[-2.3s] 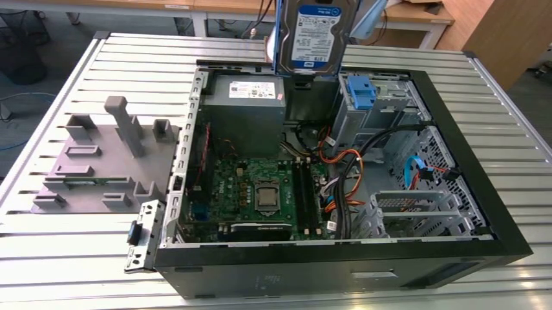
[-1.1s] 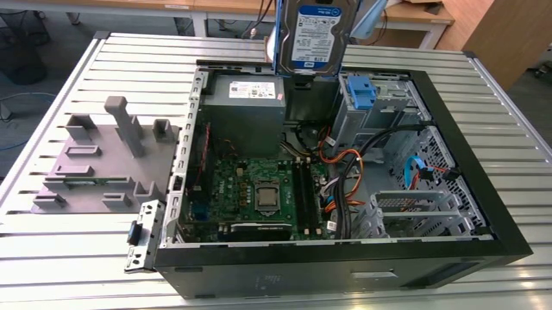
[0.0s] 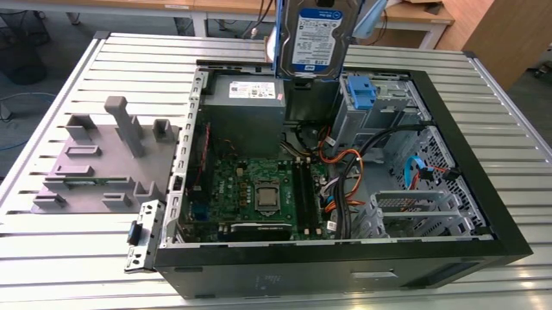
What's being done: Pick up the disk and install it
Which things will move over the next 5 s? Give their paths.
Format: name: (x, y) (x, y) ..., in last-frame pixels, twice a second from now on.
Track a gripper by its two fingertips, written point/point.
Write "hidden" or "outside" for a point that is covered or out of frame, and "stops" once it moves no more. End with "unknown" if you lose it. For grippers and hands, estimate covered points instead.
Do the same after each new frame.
hard disk in blue caddy: (315, 33) (315, 34) (316, 36) (317, 38) (318, 40) (318, 42) (319, 43) stops
black two-finger gripper: (325, 5)/(323, 2) (326, 8)/(325, 3) (327, 9)/(325, 5) (327, 12)/(326, 7) (328, 14)/(326, 9) (329, 16)/(328, 11) (329, 18)/(328, 13) stops

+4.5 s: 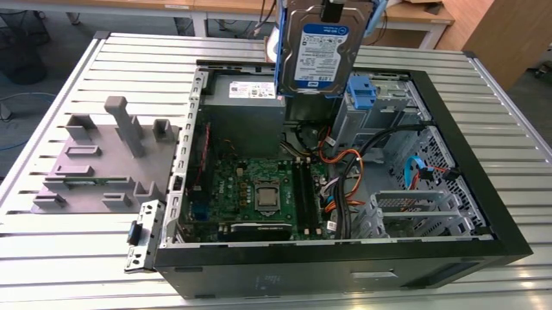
hard disk in blue caddy: (320, 46) (320, 46) (320, 46) (321, 47) (321, 47) (321, 47) (321, 49) (322, 51) (323, 54) (324, 57) (325, 61)
black two-finger gripper: (330, 21)/(329, 15) (331, 21)/(329, 15) (331, 22)/(329, 15) (331, 22)/(329, 16) (331, 22)/(329, 16) (331, 22)/(329, 16) (332, 24)/(330, 18) (333, 27)/(331, 21) (334, 30)/(332, 24) (335, 34)/(334, 27) (336, 38)/(335, 31)

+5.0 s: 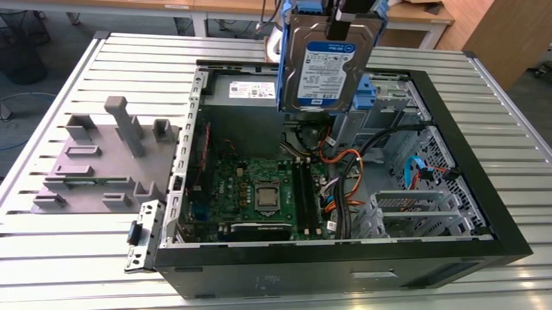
hard disk in blue caddy: (325, 61) (326, 65) (327, 69) (328, 73) (329, 78) (331, 84) (332, 89) (333, 93) (334, 96) (336, 102) (338, 110)
black two-finger gripper: (336, 38)/(335, 31) (338, 42)/(336, 35) (339, 46)/(336, 39) (340, 51)/(338, 43) (342, 57)/(339, 48) (344, 62)/(341, 54) (345, 68)/(343, 59) (346, 71)/(343, 62) (347, 75)/(344, 66) (349, 82)/(346, 72) (351, 90)/(348, 80)

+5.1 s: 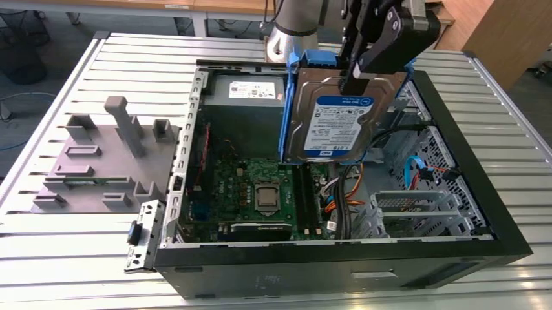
hard disk in blue caddy: (338, 111) (340, 118) (343, 123) (348, 127) (352, 131) (356, 135) (365, 137) (377, 140) (389, 142) (400, 144) (408, 147)
black two-finger gripper: (351, 92)/(348, 82) (354, 99)/(351, 88) (357, 105)/(354, 94) (362, 110)/(359, 98) (367, 114)/(363, 102) (372, 119)/(368, 107) (382, 122)/(378, 110) (395, 125)/(390, 113) (409, 128)/(403, 116) (422, 131)/(416, 119) (431, 135)/(425, 122)

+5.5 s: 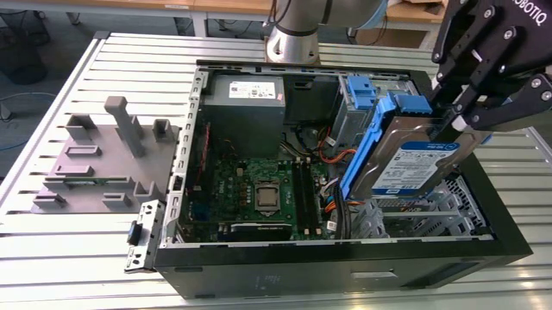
hard disk in blue caddy: (415, 150) (425, 151) (436, 153) (446, 155) (451, 156) (455, 158) (455, 159) stops
black two-finger gripper: (440, 139)/(433, 126) (452, 141)/(445, 128) (465, 142)/(457, 129) (477, 144)/(469, 131) (483, 146)/(474, 133) (486, 148)/(478, 135) (486, 150)/(478, 137) (486, 152)/(477, 139) stops

